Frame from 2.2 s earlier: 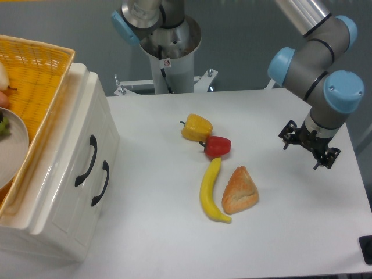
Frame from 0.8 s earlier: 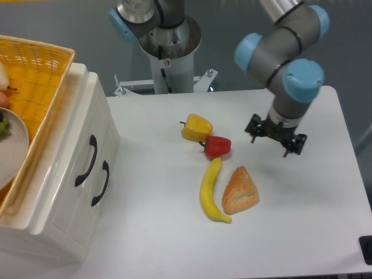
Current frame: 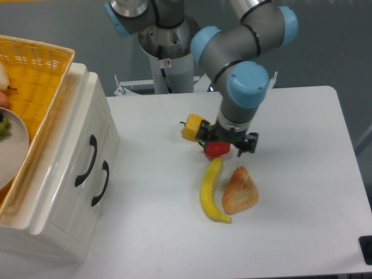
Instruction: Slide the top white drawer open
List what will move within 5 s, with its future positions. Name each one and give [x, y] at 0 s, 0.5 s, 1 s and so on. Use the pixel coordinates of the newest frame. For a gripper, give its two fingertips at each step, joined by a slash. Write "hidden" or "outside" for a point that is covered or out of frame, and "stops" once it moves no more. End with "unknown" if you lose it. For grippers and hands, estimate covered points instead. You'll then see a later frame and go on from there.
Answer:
gripper: [240, 151]/[209, 143] [195, 160]/[163, 150] [175, 162]/[143, 152] [146, 163]/[113, 153] [141, 164]/[108, 153] [130, 164]/[98, 153] [127, 165]/[94, 154] [123, 165]/[93, 154] [119, 165]/[89, 154] [116, 165]/[92, 157] [115, 164]/[91, 157]

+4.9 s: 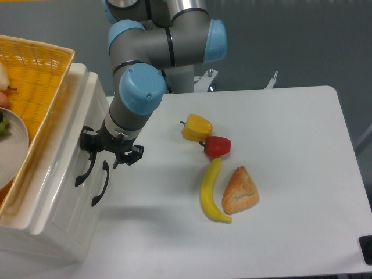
top white drawer: [40, 156] [40, 156] [40, 156] [40, 156] [40, 156] [40, 156] [40, 156] [40, 156] [43, 157] [46, 159] [56, 160]
gripper: [115, 164]/[91, 156] [110, 164]/[89, 157] [109, 164]/[90, 157] [105, 163]/[90, 158] [103, 163]/[90, 158] [99, 162]/[90, 159] [98, 162]/[90, 159] [97, 161]/[92, 160] [98, 162]/[94, 161] [103, 165]/[99, 163] [113, 166]/[110, 165]

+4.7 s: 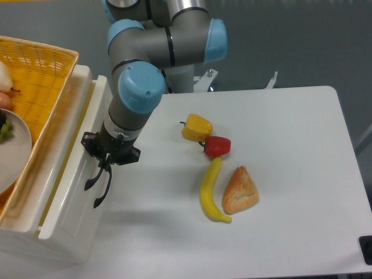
top white drawer: [48, 159] [60, 161] [73, 163] [83, 164] [95, 164] [106, 165] [111, 165] [106, 163] stops
gripper: [104, 165]/[100, 163] [118, 167]/[114, 166] [131, 168]/[127, 167] [145, 169]/[141, 168] [157, 170]/[153, 170] [172, 170]/[168, 170] [179, 171]/[173, 170] [190, 171]/[164, 166] [195, 171]/[166, 165] [227, 173]/[191, 167] [272, 171]/[238, 171]

